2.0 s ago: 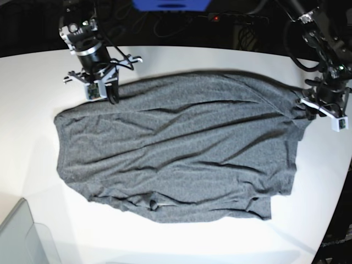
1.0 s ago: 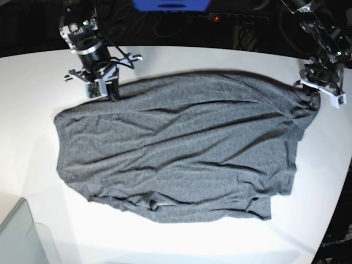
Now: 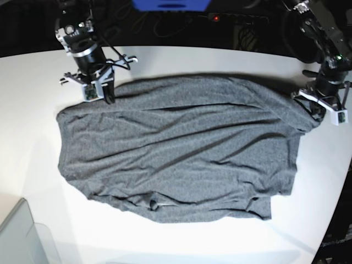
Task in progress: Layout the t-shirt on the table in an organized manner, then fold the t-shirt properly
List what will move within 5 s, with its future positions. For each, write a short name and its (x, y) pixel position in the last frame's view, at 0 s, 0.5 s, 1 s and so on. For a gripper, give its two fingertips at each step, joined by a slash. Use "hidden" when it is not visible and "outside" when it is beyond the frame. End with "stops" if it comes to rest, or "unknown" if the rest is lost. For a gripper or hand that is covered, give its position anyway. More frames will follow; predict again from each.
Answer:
grey t-shirt: (186, 148) (187, 146) (187, 146) (187, 149) (188, 151) (186, 153) (177, 151) (174, 150) (176, 151) stops
robot's left gripper: (313, 110)/(312, 110) (312, 97)/(312, 97) (304, 113)/(293, 106) (302, 115)/(287, 104) (280, 142)/(266, 134) (278, 152)/(263, 144) (281, 164)/(265, 157) (263, 183)/(248, 179) (274, 203)/(258, 201) (280, 193)/(262, 191) (274, 112)/(255, 109)
robot's right gripper: (113, 100)/(112, 100) (113, 104)/(112, 104) (113, 107)/(111, 108) (113, 110)/(112, 110) (129, 119)/(128, 119) (90, 130)/(89, 130) (70, 125)/(69, 126) (73, 129)/(72, 129) (85, 109)/(84, 109) (117, 99)/(115, 100) (119, 94)/(112, 96)

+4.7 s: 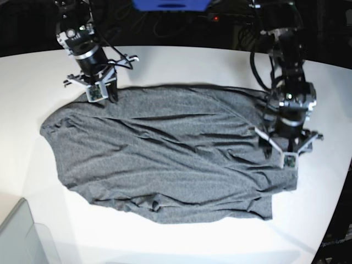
grey t-shirt: (177, 151) (177, 151) (179, 149) (186, 144) (192, 141) stops
robot's left gripper: (286, 162)/(267, 160) (281, 102)/(263, 101) (298, 94)/(282, 96) (312, 83)/(296, 86) (325, 71)/(311, 76) (331, 79)/(316, 84) outside/(341, 106) (331, 97)/(320, 106) (321, 105)/(321, 106) (337, 120)/(337, 120) (321, 116)/(321, 116)
robot's right gripper: (117, 99)/(116, 99) (120, 89)/(112, 91) (113, 91)/(105, 93) (113, 91)/(106, 93) (114, 89)/(106, 91) (114, 85)/(107, 87) stops

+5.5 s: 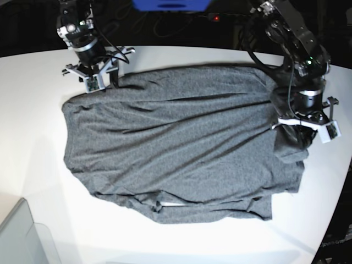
robot's left gripper: (302, 146)/(302, 147) (305, 115)/(305, 116) (317, 86)/(316, 86) (322, 88)/(322, 88) (323, 83)/(315, 90) (335, 77)/(321, 89) (324, 81)/(309, 93) (315, 88)/(312, 90) (316, 90)/(315, 90) (317, 91)/(316, 92) (317, 95)/(317, 95)
robot's right gripper: (117, 85)/(106, 88) (117, 87)/(106, 89) (117, 89)/(106, 92) (117, 88)/(106, 91) (117, 88)/(106, 91) (122, 87)/(101, 92) (120, 87)/(100, 92) (137, 72)/(118, 81) (141, 66)/(124, 81) (153, 65)/(138, 78) (145, 76)/(144, 77)

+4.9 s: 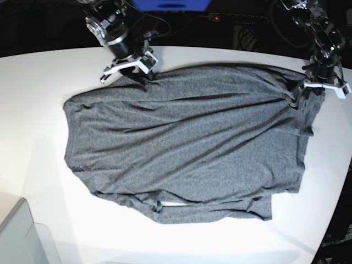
robot's left gripper: (317, 93)/(316, 93) (326, 103)/(325, 104) (327, 106)/(326, 107) stops
robot's right gripper: (148, 75)/(143, 80) (148, 86)/(148, 87) (140, 105)/(139, 106) (142, 104)/(139, 106) (171, 78)/(158, 89) (189, 66)/(180, 79) (190, 76)/(181, 90) (175, 116)/(163, 128) (172, 114)/(159, 126) (187, 95)/(175, 108) (185, 92)/(174, 104)

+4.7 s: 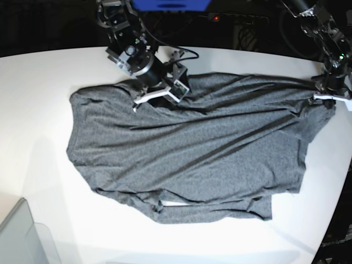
grey t-shirt: (194, 144) (194, 144) (194, 144) (194, 144) (193, 145) (193, 144) (194, 141) (194, 140) (192, 145) (187, 148) (185, 148)
robot's left gripper: (328, 106)/(327, 107) (328, 106)/(327, 107) (327, 106)/(326, 107) (327, 107)/(326, 107) (327, 110)/(327, 110) (328, 109)/(327, 109) (328, 104)/(327, 104) (330, 101)/(329, 102) (334, 118)/(333, 119) (326, 135)/(325, 135) (321, 144)/(320, 145)
robot's right gripper: (187, 92)/(176, 105) (183, 93)/(172, 106) (181, 95)/(170, 108) (179, 99)/(171, 107) (170, 106)/(168, 108) (172, 89)/(171, 91) (174, 54)/(173, 55) (174, 61)/(173, 63) (174, 90)/(173, 92) (172, 102)/(170, 104) (169, 111)/(168, 112)

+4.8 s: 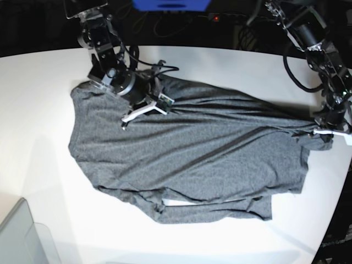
grey t-shirt: (185, 148) (185, 148) (184, 148) (184, 147) (184, 147) (184, 147) (184, 147) (184, 147) (184, 147) (189, 147) (195, 145)
robot's left gripper: (325, 140)/(324, 141) (311, 151)/(305, 154) (334, 147)/(316, 157) (335, 130)/(314, 138) (313, 125)/(307, 127) (306, 142)/(300, 144) (295, 161)/(290, 164) (329, 132)/(318, 139) (315, 142)/(297, 151) (309, 140)/(303, 143) (317, 132)/(315, 133)
robot's right gripper: (168, 108)/(166, 110) (172, 107)/(167, 115) (156, 128)/(144, 140) (149, 114)/(137, 125) (150, 112)/(137, 123) (142, 110)/(129, 121) (137, 100)/(124, 110) (125, 101)/(112, 110) (124, 100)/(102, 112) (113, 96)/(91, 107) (118, 84)/(95, 95)

